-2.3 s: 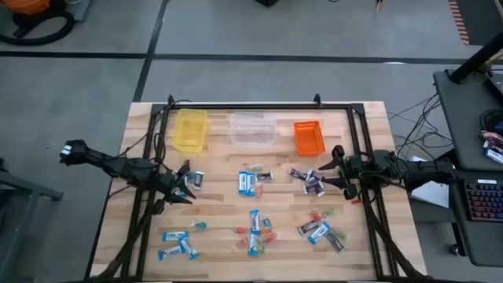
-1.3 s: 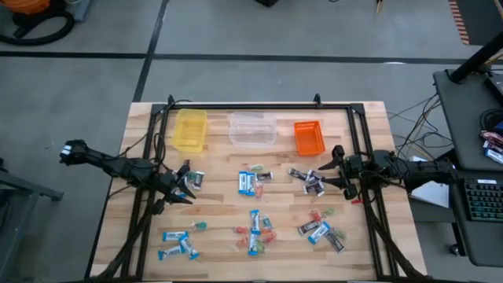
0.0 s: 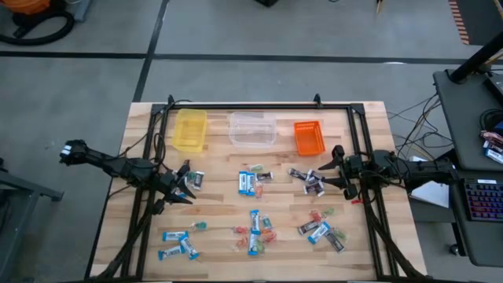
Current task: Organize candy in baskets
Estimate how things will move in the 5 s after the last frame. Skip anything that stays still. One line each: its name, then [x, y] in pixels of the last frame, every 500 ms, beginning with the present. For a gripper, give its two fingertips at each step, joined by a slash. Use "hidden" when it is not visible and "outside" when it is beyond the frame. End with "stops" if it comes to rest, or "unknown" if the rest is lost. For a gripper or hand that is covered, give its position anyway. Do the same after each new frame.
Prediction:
robot's left gripper: [195, 200]/[193, 204] [195, 200]/[193, 204] [196, 198]/[194, 202] [199, 173]/[197, 177] [217, 180]/[216, 184] [239, 190]/[239, 194] [239, 187]/[239, 191] [239, 186]/[239, 191] [239, 186]/[239, 191] [239, 187]/[239, 191] [239, 191]/[239, 195]
robot's right gripper: [319, 182]/[316, 172] [319, 182]/[316, 172] [319, 182]/[316, 172] [320, 168]/[318, 160] [317, 158]/[318, 150] [311, 161]/[312, 154] [303, 163]/[305, 155] [292, 169]/[294, 160] [289, 183]/[291, 174] [300, 194]/[302, 185] [302, 189]/[303, 180]

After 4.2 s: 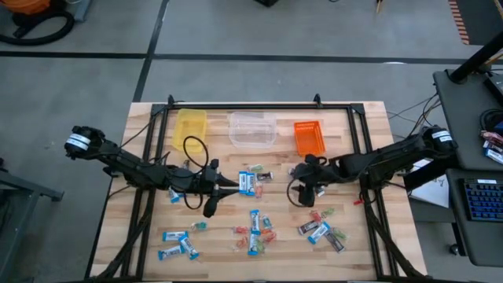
dark brown candy bar: [298, 174] [298, 174] [298, 174] [298, 174] hidden [290, 167] [273, 139] [259, 123] [252, 128] stops
robot's left gripper: [239, 186]/[239, 191] [239, 188]/[239, 192] [239, 191]/[239, 195] [239, 191]/[239, 195] [239, 191]/[239, 195] [236, 195]/[235, 199] [225, 189]/[224, 193] [228, 191]/[227, 195] [228, 190]/[227, 195] [229, 184]/[229, 188] [206, 187]/[207, 189]
robot's right gripper: [293, 189]/[294, 180] [302, 197]/[304, 188] [297, 184]/[299, 175] [298, 178]/[301, 170] [299, 177]/[299, 176] [290, 173]/[290, 173] [272, 140]/[272, 140] [260, 122]/[260, 122] [255, 128]/[256, 126] [255, 131]/[257, 124] [260, 155]/[260, 147]

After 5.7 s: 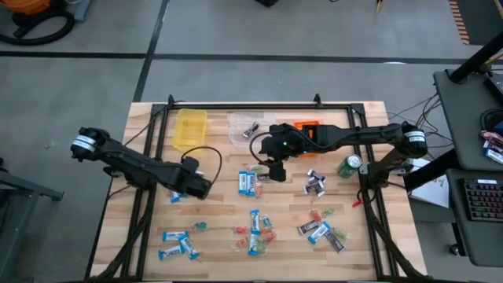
teal wrapped hard candy: hidden hidden hidden hidden [202, 162] hidden hidden hidden hidden [191, 141] [191, 141]
robot's left gripper: [188, 175]/[194, 178] [190, 176]/[195, 179] [190, 177]/[193, 178] [192, 179]/[192, 179] [200, 173]/[200, 173] [190, 144]/[190, 144] [185, 124]/[185, 124] [186, 124]/[189, 126] [206, 142]/[209, 146] [233, 186]/[234, 191] [236, 192]/[237, 197]
robot's right gripper: [260, 163]/[260, 154] [260, 165]/[260, 156] [261, 167]/[261, 158] [261, 167]/[261, 158] [268, 170]/[268, 161] [283, 176]/[284, 167] [295, 185]/[296, 177] [300, 195]/[301, 186] [308, 199]/[312, 192] [321, 196]/[322, 187] [315, 213]/[315, 205]

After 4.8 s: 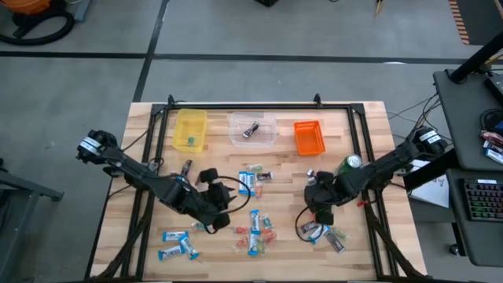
red wrapped hard candy: [316, 215] hidden hidden hidden [287, 200] [266, 194] [260, 190] [258, 188] hidden hidden hidden
robot's left gripper: [234, 191]/[236, 196] [236, 192]/[237, 197] [236, 192]/[238, 197] [236, 191]/[238, 196] [243, 194]/[244, 199] [251, 196]/[252, 205] [257, 188]/[259, 199] [259, 190]/[259, 190] [235, 163]/[235, 163] [204, 142]/[204, 142] [195, 135]/[195, 135]
robot's right gripper: [316, 208]/[316, 199] [315, 214]/[318, 207] [316, 217]/[321, 210] [314, 209]/[315, 207] [295, 204]/[295, 204] [264, 192]/[264, 192] [260, 191]/[260, 191] [260, 191]/[260, 190] [266, 183]/[268, 173] [270, 185]/[272, 175] [270, 186]/[272, 177]

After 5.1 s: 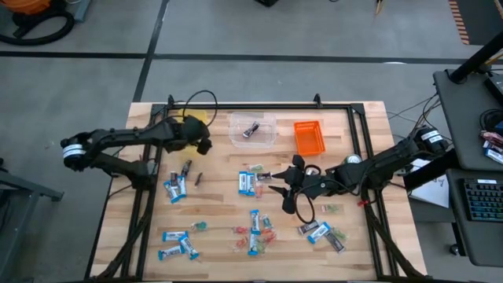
blue and white candy bar: [243, 182] [243, 182] [243, 182] [243, 182] [243, 182] [242, 181] [242, 180] [244, 184] [248, 189] [251, 194] [251, 194]
robot's left gripper: [191, 132]/[192, 133] [190, 134]/[195, 138] [223, 167]/[226, 173] [232, 183]/[237, 187] [239, 180]/[245, 184] [238, 181]/[244, 185] [240, 182]/[240, 183] [237, 182]/[237, 182] [248, 193]/[248, 193] stops
robot's right gripper: [270, 186]/[272, 177] [270, 186]/[272, 177] [272, 183]/[275, 175] [272, 183]/[275, 176] [272, 183]/[275, 176] [272, 183]/[275, 176] [272, 183]/[275, 175] [273, 184]/[276, 176] [264, 191]/[263, 182] [256, 192]/[255, 186] [255, 190]/[255, 188]

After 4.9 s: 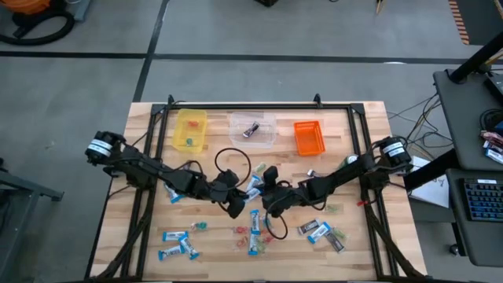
blue and white candy bar: [251, 194] [251, 194] [251, 193] [271, 172] [290, 151] [302, 139] hidden hidden hidden hidden [301, 140]
robot's left gripper: [247, 195]/[247, 195] [247, 194]/[248, 194] [237, 189]/[240, 192] [235, 180]/[236, 184] [235, 181]/[237, 185] [225, 182]/[227, 186] [202, 180]/[206, 182] [197, 179]/[201, 181] [199, 181]/[200, 181] [224, 191]/[224, 191] [241, 205]/[241, 206]
robot's right gripper: [255, 190]/[255, 188] [255, 189]/[255, 189] [259, 183]/[259, 183] [313, 137]/[313, 137] [315, 134]/[319, 132] [305, 141]/[309, 137] [298, 147]/[302, 143] [298, 147]/[302, 143] [297, 147]/[301, 143] [279, 162]/[281, 156] [270, 182]/[270, 175]

